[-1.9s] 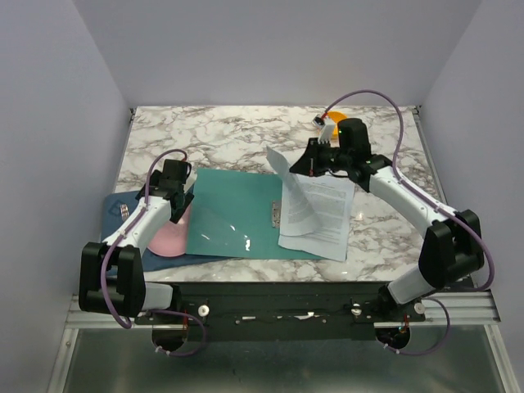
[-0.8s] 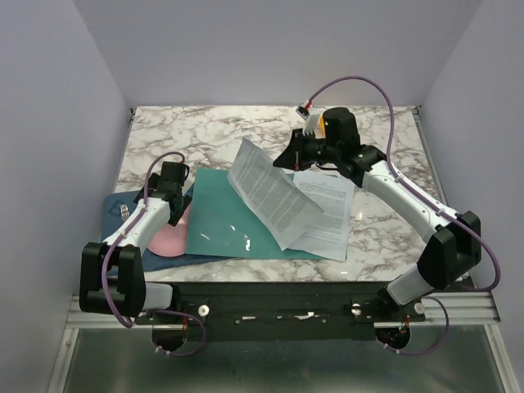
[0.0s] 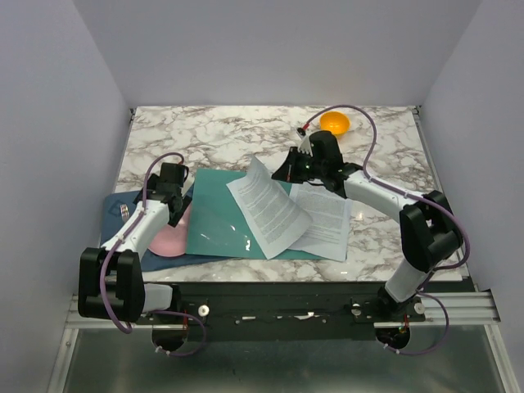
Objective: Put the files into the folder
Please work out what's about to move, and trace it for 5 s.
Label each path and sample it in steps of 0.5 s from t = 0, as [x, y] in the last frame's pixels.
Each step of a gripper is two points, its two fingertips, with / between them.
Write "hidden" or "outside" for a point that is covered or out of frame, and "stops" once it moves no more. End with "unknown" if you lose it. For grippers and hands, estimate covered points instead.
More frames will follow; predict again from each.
printed paper sheet: [268, 207] [267, 214] [268, 217] [272, 216] [265, 214] [260, 211] [259, 210] [257, 207] [249, 200] [240, 199] [233, 209]
robot's right gripper: [273, 177]/[273, 177] [280, 193]/[286, 193] [277, 205]/[281, 205] [282, 214]/[289, 212] [280, 204]/[282, 204] [271, 185]/[272, 185] [272, 196]/[278, 194] [277, 199]/[277, 199] [268, 189]/[268, 189] [260, 201]/[260, 201] [249, 208]/[249, 208]

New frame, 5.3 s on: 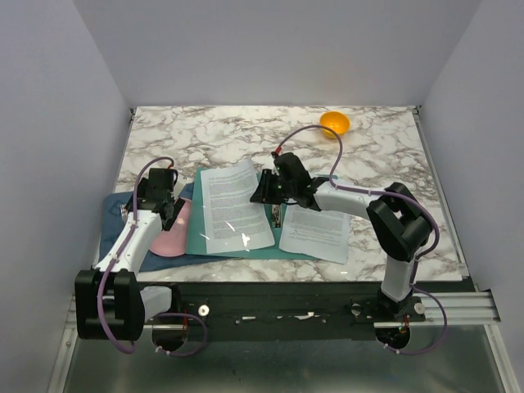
robot's right gripper: [251, 201]/[257, 201] [259, 210]/[260, 210] [258, 212]/[258, 212] [251, 204]/[251, 204] [252, 205]/[252, 205] [257, 203]/[257, 203] [258, 208]/[258, 208] [252, 211]/[252, 211] [253, 217]/[253, 217] [248, 216]/[248, 216] [249, 217]/[259, 222]

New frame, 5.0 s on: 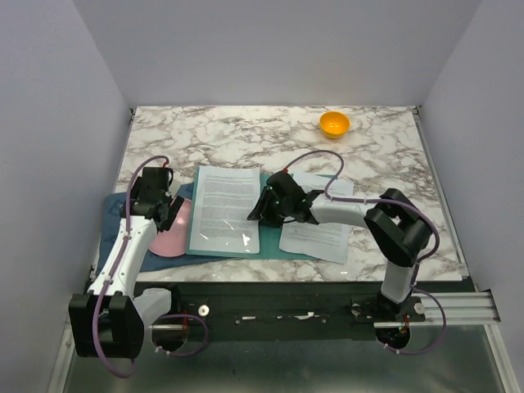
robot's left gripper: [132, 208]/[158, 220] [138, 170]/[169, 181] [223, 183]/[242, 197] [256, 203]/[268, 212] [266, 211]/[271, 215] [268, 224]/[273, 227] [270, 224]/[275, 226] [268, 223]/[272, 225] [270, 218]/[274, 221] [270, 219]/[274, 222] [271, 222]/[275, 225]
robot's right gripper: [249, 217]/[259, 222] [284, 207]/[289, 208] [282, 215]/[284, 216] [283, 223]/[283, 223] stops

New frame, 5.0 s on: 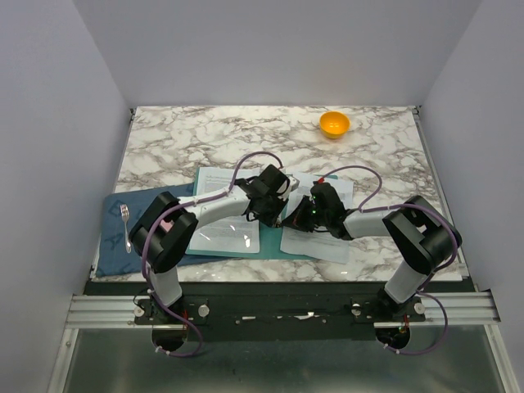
robot's left gripper: [271, 222]/[275, 225] [271, 224]/[275, 227] [274, 225]/[275, 226] [274, 225]/[279, 228] [269, 204]/[277, 209] [262, 216]/[268, 219] [269, 220]/[274, 223] stops

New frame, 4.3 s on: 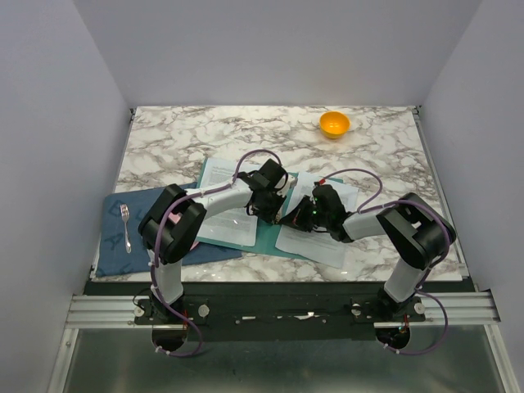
robot's left gripper: [271, 222]/[273, 224] [272, 222]/[275, 223] [275, 219]/[278, 221] [268, 210]/[270, 212] [270, 217]/[273, 218] [271, 220]/[273, 221] [271, 220]/[274, 221] [272, 221]/[273, 221] [273, 222]/[275, 222] [282, 216]/[283, 216] [264, 207]/[266, 208]

